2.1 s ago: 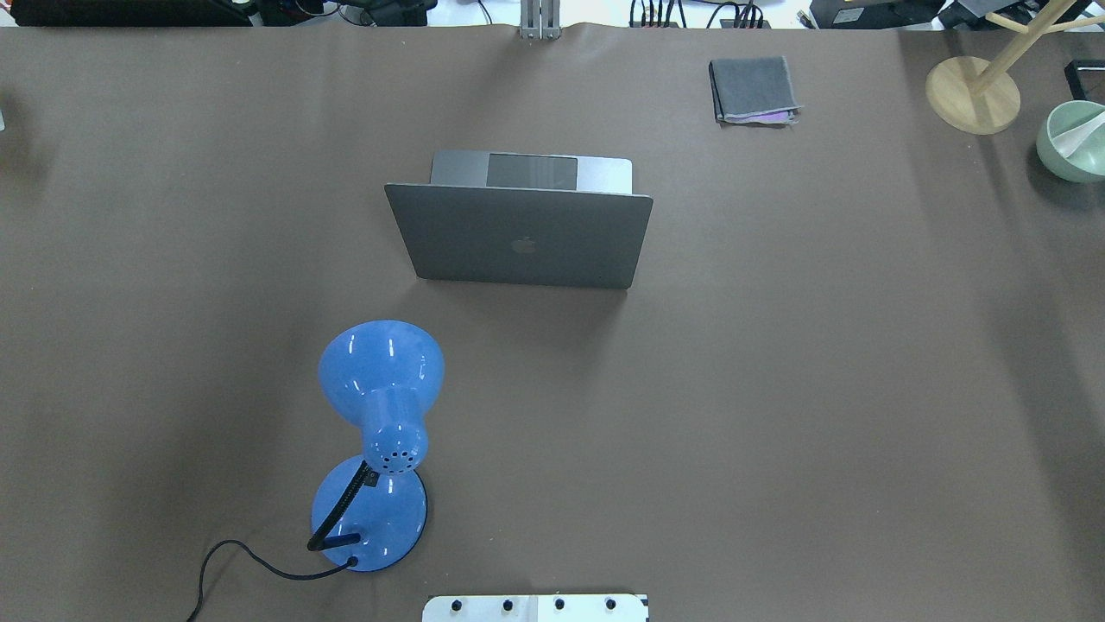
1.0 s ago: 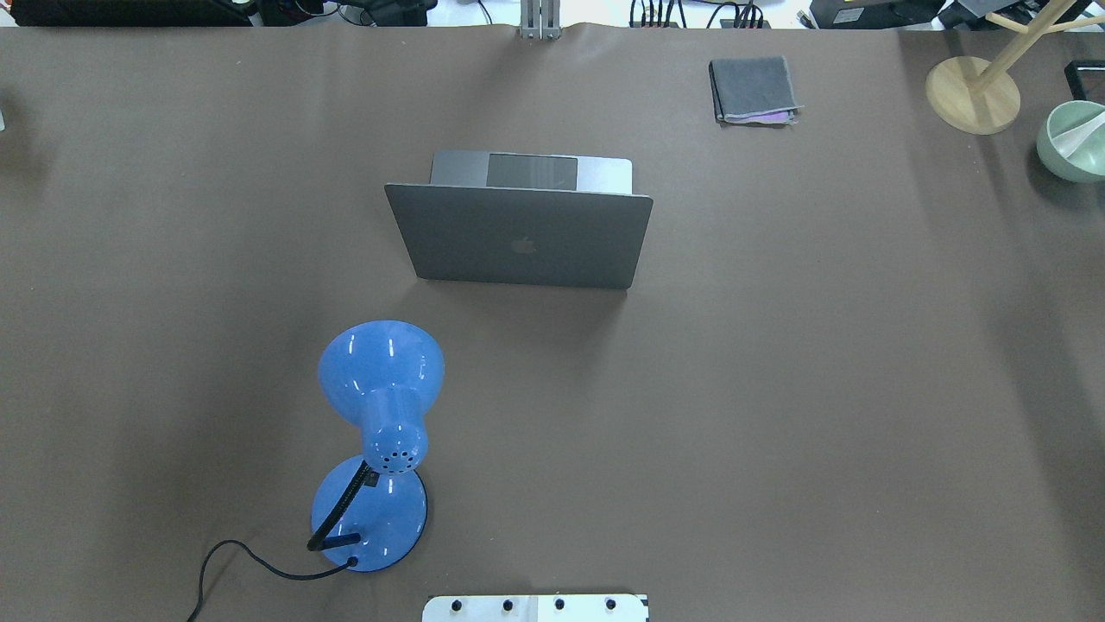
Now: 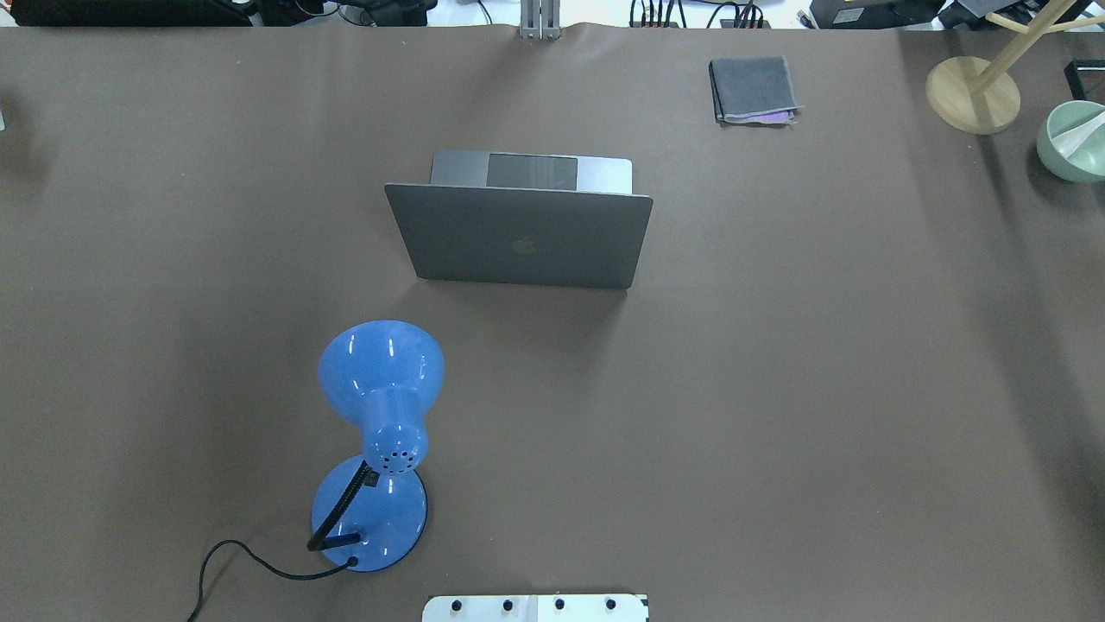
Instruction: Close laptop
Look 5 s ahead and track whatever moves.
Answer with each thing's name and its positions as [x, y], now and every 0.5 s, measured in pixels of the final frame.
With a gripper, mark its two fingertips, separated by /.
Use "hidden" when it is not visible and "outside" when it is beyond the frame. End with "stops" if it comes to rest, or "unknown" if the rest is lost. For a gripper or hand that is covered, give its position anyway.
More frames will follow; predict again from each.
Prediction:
robot's left gripper: outside outside [10, 90]/[62, 123] [167, 126]/[217, 143] [278, 169]/[334, 175] [330, 193]/[402, 193] [365, 207]/[440, 211] [391, 218]/[458, 225] [420, 227]/[433, 229] [427, 228]/[427, 228] [429, 223]/[429, 223]
robot's right gripper: outside outside [1068, 237]/outside [929, 242]/[999, 240] [825, 255]/[903, 261] [738, 282]/[822, 292] [688, 297]/[764, 306] [657, 292]/[705, 299] [665, 287]/[665, 287] [648, 255]/[648, 255] [628, 226]/[628, 226]

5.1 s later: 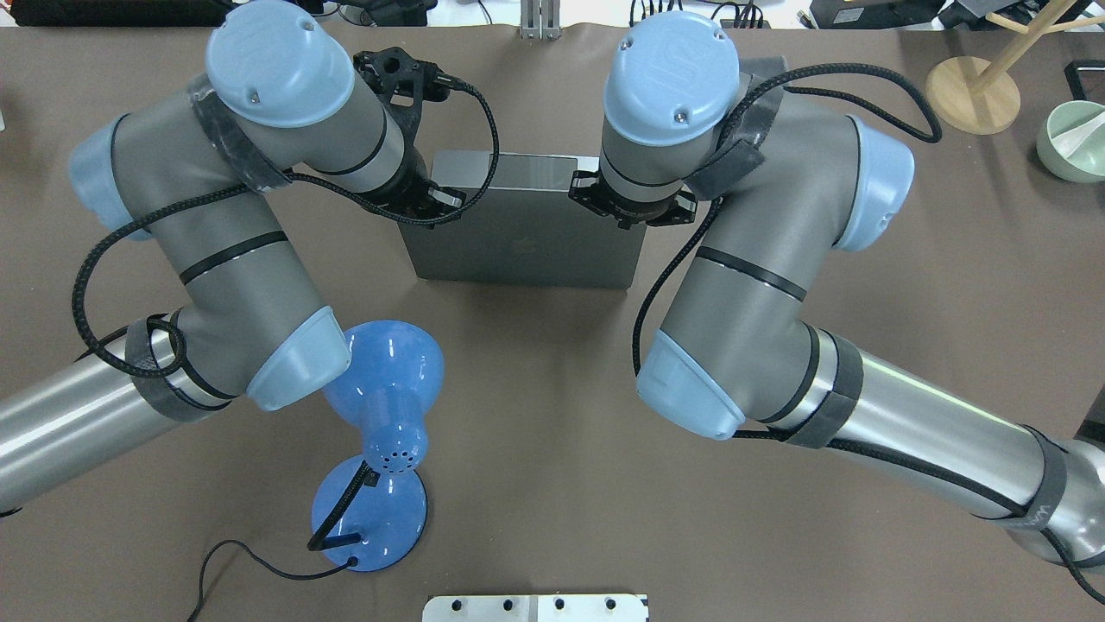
robot's left gripper: [430, 220]/[430, 220] [429, 199]/[429, 199] [434, 173]/[434, 173] [441, 146]/[441, 146] [433, 136]/[433, 136] [437, 126]/[437, 126] [436, 128]/[436, 128] [439, 146]/[439, 146] [440, 151]/[440, 151] [450, 128]/[450, 128] [411, 117]/[417, 118]
robot's right gripper: [624, 220]/[624, 220] [609, 192]/[609, 192] [610, 179]/[610, 179] [610, 163]/[610, 163] [594, 148]/[594, 148] [590, 133]/[590, 133] [594, 136]/[594, 136] [600, 144]/[600, 144] [598, 147]/[598, 147] [598, 125]/[598, 125] [653, 144]/[673, 146]

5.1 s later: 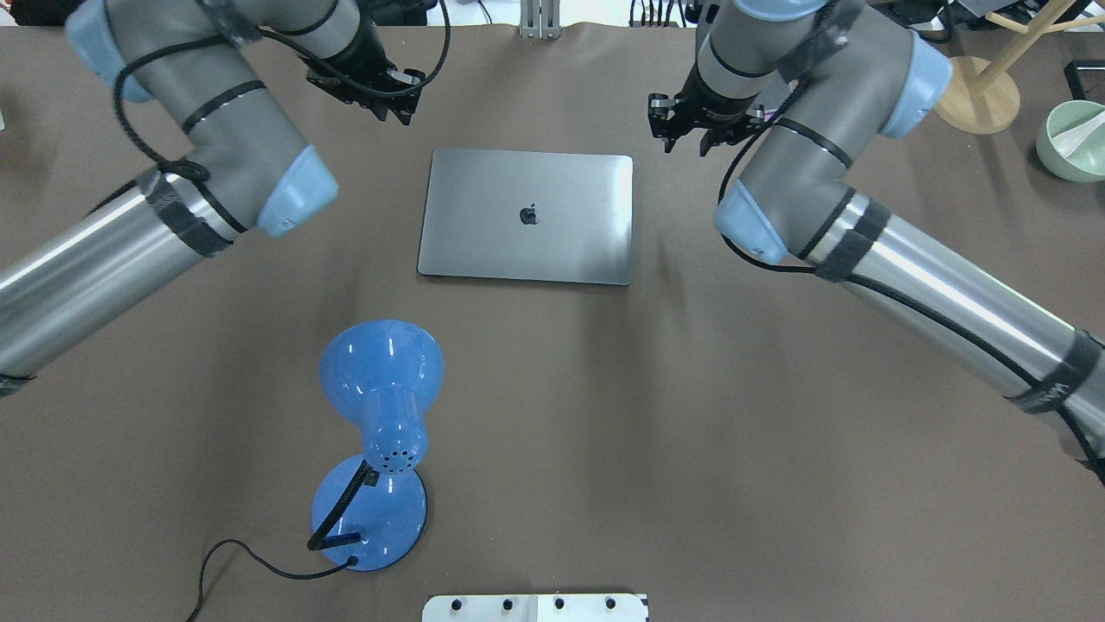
robot's left gripper: [393, 115]/[407, 118] [186, 79]/[251, 98] outside/[6, 103] outside outside outside outside stops
robot's right gripper: [668, 147]/[696, 149] [821, 175]/[889, 166] [1060, 228]/outside outside outside outside outside outside outside outside outside

